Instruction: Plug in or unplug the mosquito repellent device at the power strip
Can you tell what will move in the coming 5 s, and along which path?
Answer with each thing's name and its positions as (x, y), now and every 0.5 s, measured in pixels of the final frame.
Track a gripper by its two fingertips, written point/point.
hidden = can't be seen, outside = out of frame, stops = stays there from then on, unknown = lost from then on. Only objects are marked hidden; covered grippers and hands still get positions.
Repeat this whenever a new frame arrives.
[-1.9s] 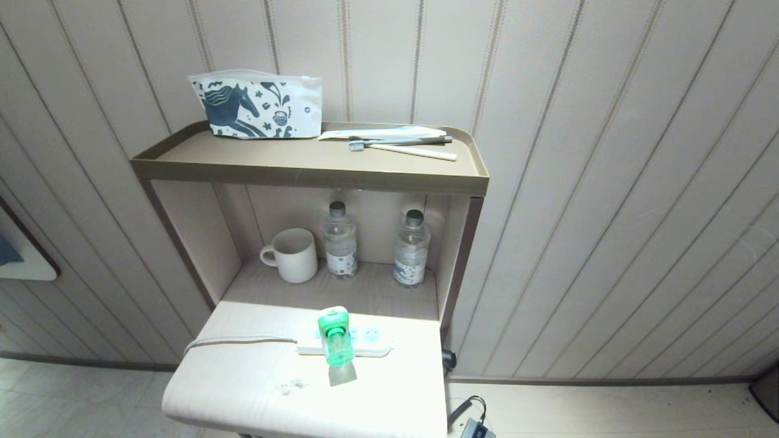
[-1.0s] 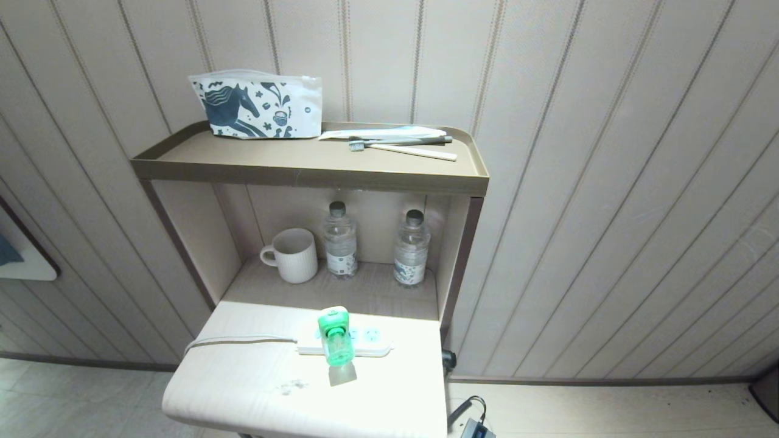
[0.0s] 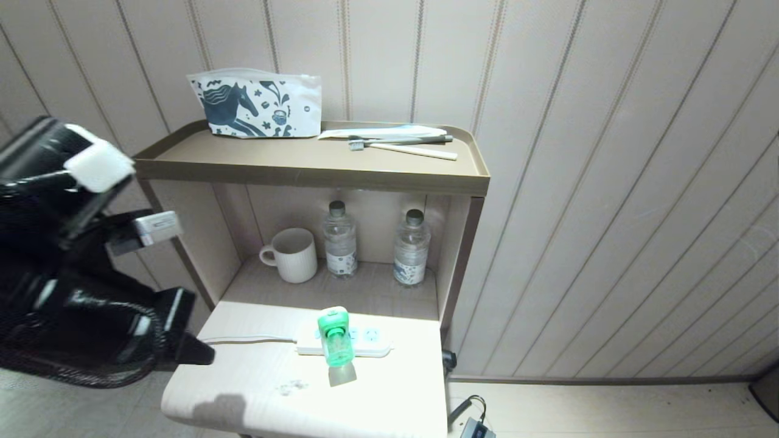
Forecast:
green and white mosquito repellent device: (336, 336) (336, 336) (336, 336) (336, 336) (336, 336) (336, 336) (336, 336) (336, 336) (340, 336) (340, 345) (339, 361)
white power strip: (344, 339) (344, 339) (344, 339) (344, 339) (344, 339) (344, 339) (344, 339) (345, 339) (349, 339) (350, 349) (348, 364)
robot's left gripper: (209, 358)/(211, 358) (325, 344)/(327, 343) (322, 340)/(356, 330) (310, 331)/(362, 319) (307, 335)/(363, 322) (310, 341)/(366, 328) (312, 341)/(364, 330) (325, 338)/(355, 331) (327, 336)/(358, 329) (327, 346)/(360, 340) (328, 358)/(362, 354)
robot's right gripper: outside outside outside outside outside outside outside outside outside outside (593, 399)/(594, 398)

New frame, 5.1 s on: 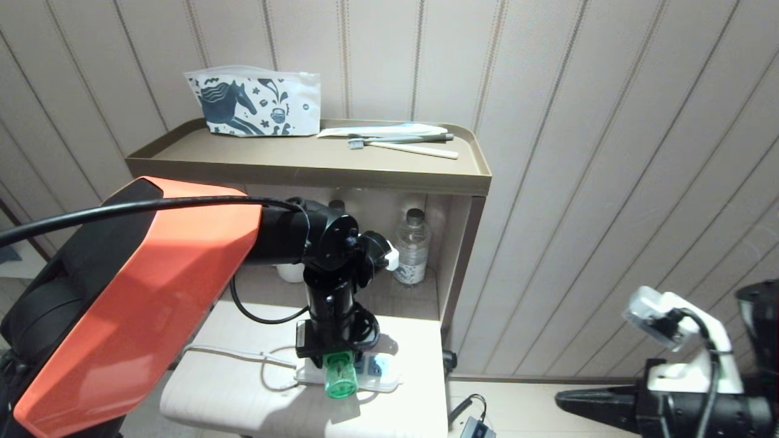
green and white mosquito repellent device: (338, 365) (338, 363) (346, 359) (347, 359) (347, 359) (347, 358) (347, 357) (346, 352) (341, 344) (329, 343) (290, 356)
white power strip: (348, 369) (348, 366) (353, 358) stops
robot's left gripper: (325, 364)/(358, 360) (324, 362)/(358, 357) (333, 355)/(365, 352) (334, 358)/(366, 354) (335, 356)/(366, 352) (336, 355)/(367, 351) (336, 355)/(368, 351) (333, 348)/(365, 343) (327, 340)/(360, 334) (320, 337)/(353, 331) (277, 346)/(317, 338)
robot's right gripper: (554, 403)/(555, 401) (466, 384)/(467, 382) (422, 370)/(423, 369) (401, 366)/(402, 365) (393, 374)/(395, 373) (390, 371)/(391, 370) stops

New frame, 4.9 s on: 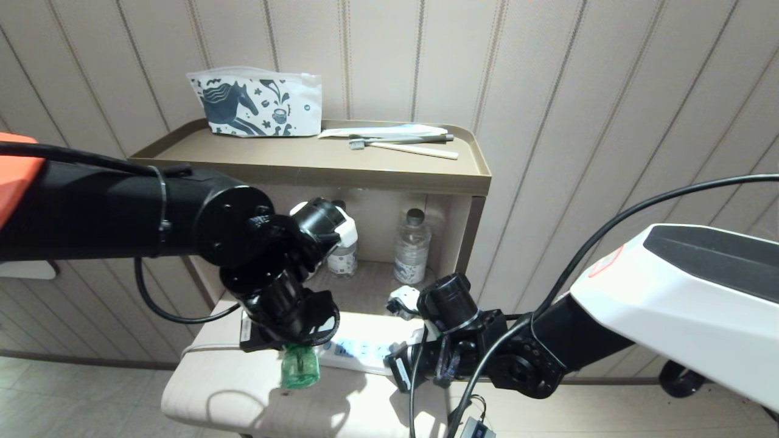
green and white mosquito repellent device: (301, 354) (218, 369) (159, 378) (119, 382) (51, 392) hidden hidden hidden (39, 356) (40, 333) (44, 324)
white power strip: (354, 354) (354, 354) (354, 354) (354, 354) (354, 354) (354, 354) (354, 354) (354, 354) (354, 354) (353, 346) (350, 322)
robot's left gripper: (286, 345)/(325, 338) (201, 348)/(246, 334) (153, 369)/(201, 352) (135, 360)/(184, 344) (29, 379)/(88, 355) outside outside outside/(7, 369) (22, 335)/(75, 330) (38, 305)/(88, 303) (39, 296)/(89, 293)
robot's right gripper: (392, 368)/(393, 367) (392, 359)/(394, 358) (411, 334)/(412, 333) (539, 332)/(540, 331) outside outside outside outside stops

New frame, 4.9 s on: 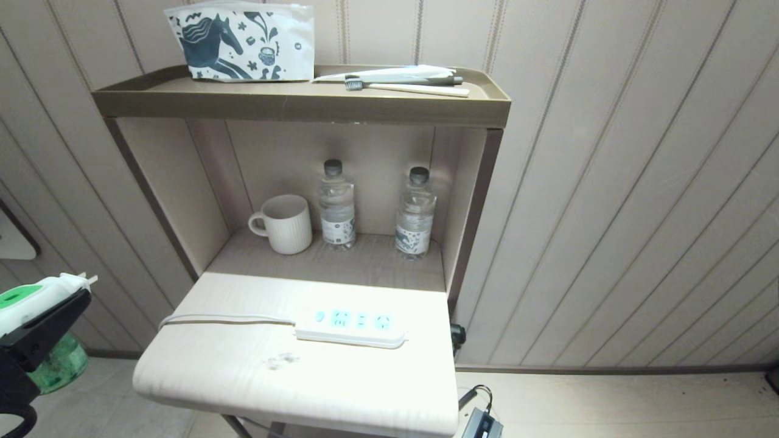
green and white mosquito repellent device: (40, 328) (71, 292) (139, 261) (209, 231) (264, 219) (304, 224) (340, 227) (341, 226) (341, 223) (324, 226) (324, 226)
white power strip: (351, 326) (348, 295) (347, 282) (345, 271) stops
robot's left gripper: (38, 299)/(88, 296) (73, 265)/(120, 262) (119, 208)/(167, 204) (190, 192)/(235, 189) (285, 207)/(330, 208) (326, 205)/(371, 207) (331, 211)/(374, 214) (328, 208)/(383, 212) (320, 210)/(393, 215) (311, 200)/(394, 204) (242, 188)/(313, 191)

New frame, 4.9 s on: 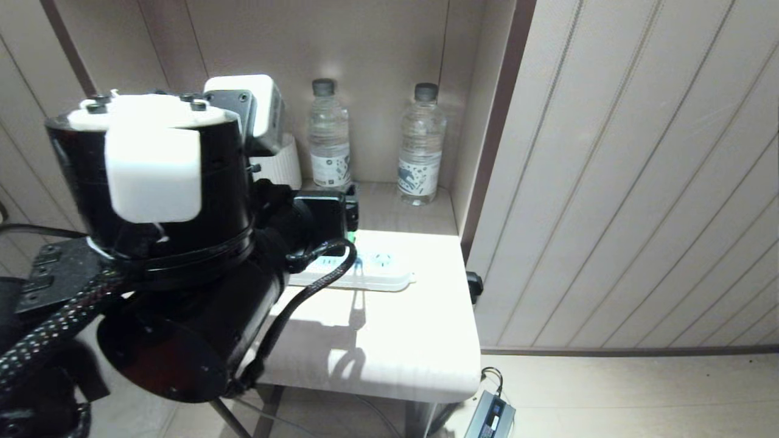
robot's left gripper: (270, 186)/(357, 189) outside/(3, 200) outside outside outside outside outside outside outside (155, 195)/(157, 194) (305, 235)/(322, 232)

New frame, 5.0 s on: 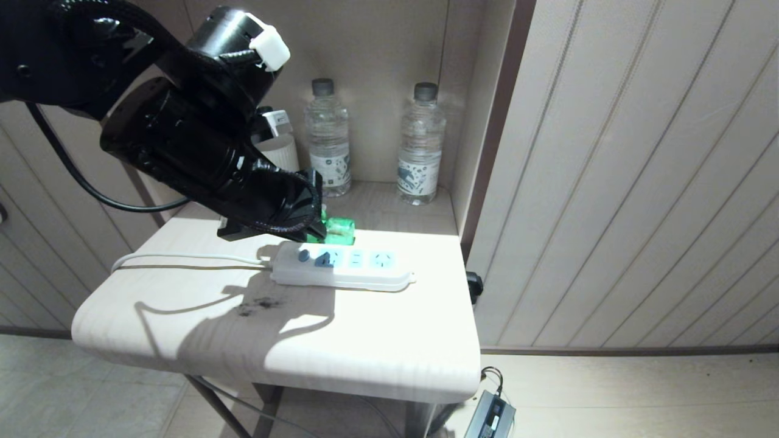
green and white mosquito repellent device: (324, 226) (324, 226) (324, 226) (324, 226) (324, 226) (324, 226) (323, 226) (321, 226) (306, 217) (270, 203) (228, 201)
robot's left gripper: (305, 235)/(322, 232) (293, 221)/(344, 212) (288, 211)/(350, 203) (300, 217)/(364, 211) (292, 217)/(359, 210) (279, 216)/(345, 208) (283, 219)/(344, 213) (302, 218)/(325, 216) (295, 210)/(318, 208) (252, 181)/(279, 182) (218, 165)/(244, 183)

